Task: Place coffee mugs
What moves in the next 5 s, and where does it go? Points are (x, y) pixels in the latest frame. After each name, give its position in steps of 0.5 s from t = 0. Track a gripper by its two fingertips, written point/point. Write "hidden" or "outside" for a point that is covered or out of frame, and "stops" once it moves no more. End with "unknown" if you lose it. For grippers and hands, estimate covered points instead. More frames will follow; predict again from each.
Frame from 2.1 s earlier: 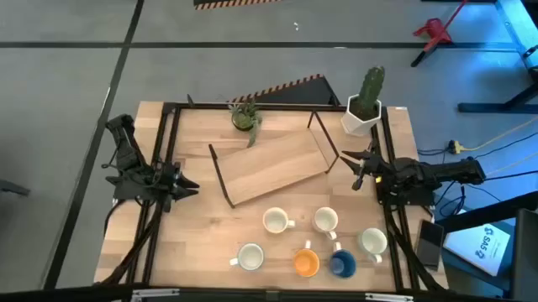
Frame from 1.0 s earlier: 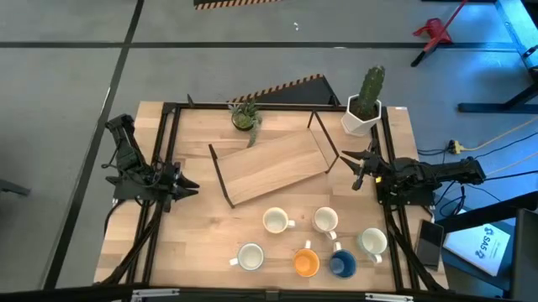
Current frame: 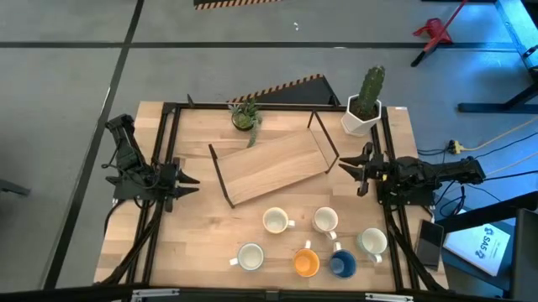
white mug: (325, 221) (325, 221) (325, 221) (325, 221) (325, 221) (325, 221) (324, 221) (326, 221) (320, 218) (303, 191) (287, 165)
robot's left gripper: (199, 183)/(199, 189) (199, 180)/(199, 185) (193, 163)/(191, 166) (171, 132)/(166, 135) (177, 130)/(176, 135) (179, 130)/(179, 135) (165, 174)/(158, 181) (183, 164)/(181, 169) (174, 179)/(168, 185) (179, 171)/(173, 177) (183, 189)/(175, 195)
robot's right gripper: (339, 163)/(340, 160) (376, 143)/(375, 139) (375, 137)/(375, 131) (345, 196)/(344, 192) (345, 213)/(346, 205) (330, 216)/(334, 204) (326, 214)/(332, 203) (330, 210)/(330, 209) (322, 203)/(322, 203) (316, 166)/(316, 166) (287, 150)/(287, 150)

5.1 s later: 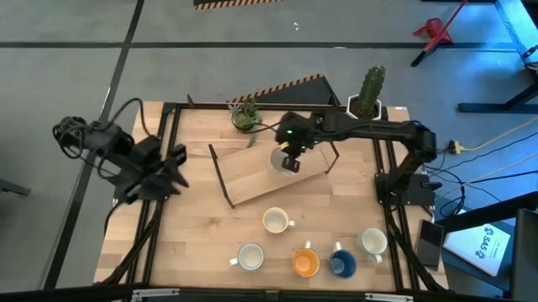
white mug: (283, 159) (276, 156) (271, 153) (272, 154) (271, 153) (269, 153) (269, 153) (269, 153) (269, 153) (269, 153) (263, 153)
robot's left gripper: (190, 186)/(183, 192) (202, 178)/(198, 183) (206, 170)/(203, 175) (206, 168)/(204, 174) (207, 168)/(204, 173) (207, 168)/(204, 173) (207, 167)/(205, 172) (207, 167)/(205, 172) (207, 165)/(205, 171) stops
robot's right gripper: (281, 150)/(281, 150) (267, 144)/(267, 144) (271, 142)/(271, 142) (272, 144)/(272, 143) (269, 146)/(270, 140) (265, 138)/(266, 130) (285, 156)/(284, 147) (279, 157)/(279, 149) (277, 146)/(279, 138) (288, 151)/(290, 143) (275, 153)/(276, 145)

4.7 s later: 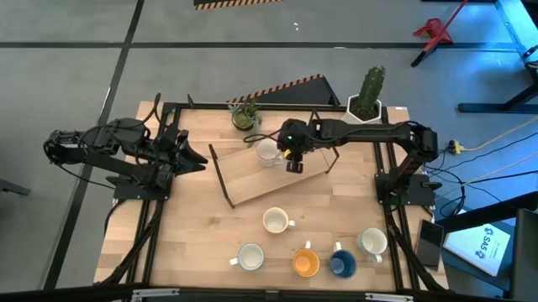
white mug: (269, 153) (258, 153) (250, 154) (246, 155) (242, 156) stops
cream mug: (277, 221) (277, 221) (277, 221) (277, 221) (277, 221) (277, 221) (277, 221) (277, 221) (280, 217) (280, 174) (277, 148)
robot's right gripper: (283, 153)/(284, 145) (270, 156)/(271, 148) (262, 158)/(262, 151) (255, 161)/(254, 153) (262, 164)/(262, 157) (278, 201)/(278, 192) (278, 212)/(277, 204) (278, 217)/(278, 208) (279, 211)/(279, 210) (277, 164)/(277, 164) (274, 138)/(274, 138)

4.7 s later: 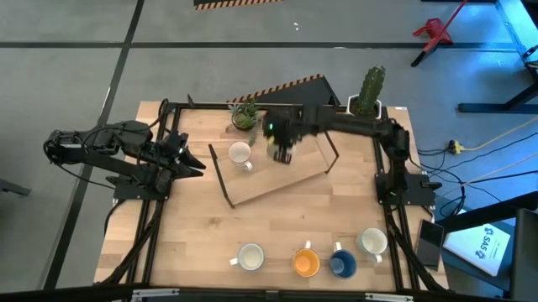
robot's right gripper: (278, 142)/(278, 142) (272, 138)/(272, 138) (272, 138)/(272, 138) (271, 139)/(272, 138) (268, 138)/(270, 134) (300, 150)/(301, 145) (335, 230)/(335, 225) (343, 254)/(344, 240) (345, 261)/(343, 247) (344, 257)/(342, 243) (360, 250)/(363, 238)

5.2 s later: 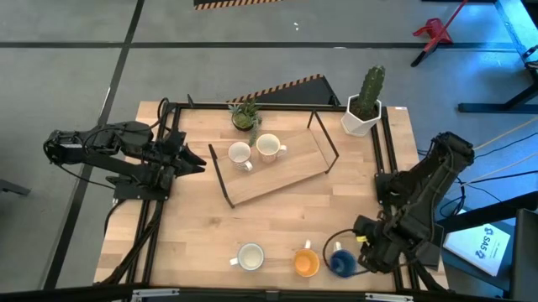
pale green mug: hidden hidden hidden (332, 198) (300, 137) (297, 130) (300, 135) stops
robot's right gripper: (363, 251)/(368, 240) (362, 250)/(367, 241) (361, 240)/(361, 239) (330, 202)/(330, 202) (301, 135)/(301, 135) (300, 133)/(300, 133) (305, 143)/(305, 143) (303, 143)/(303, 143) (303, 145)/(302, 141) (296, 137)/(294, 130) (302, 203)/(298, 194)

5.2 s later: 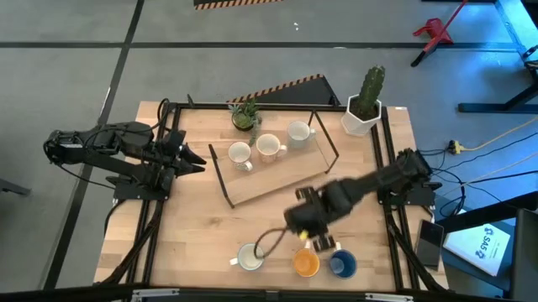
orange mug: (306, 262) (306, 262) (309, 256) (299, 236) (274, 194) (255, 189) (255, 189) (254, 189) (252, 187) (249, 184) (247, 183)
robot's right gripper: (307, 229)/(304, 220) (305, 257)/(303, 248) (309, 248)/(309, 245) (301, 226)/(301, 226) (275, 182)/(275, 182) (256, 176)/(256, 176) (255, 178)/(255, 178) (253, 179)/(253, 178) (249, 179)/(247, 175) (249, 174)/(248, 169) (249, 172)/(248, 167)

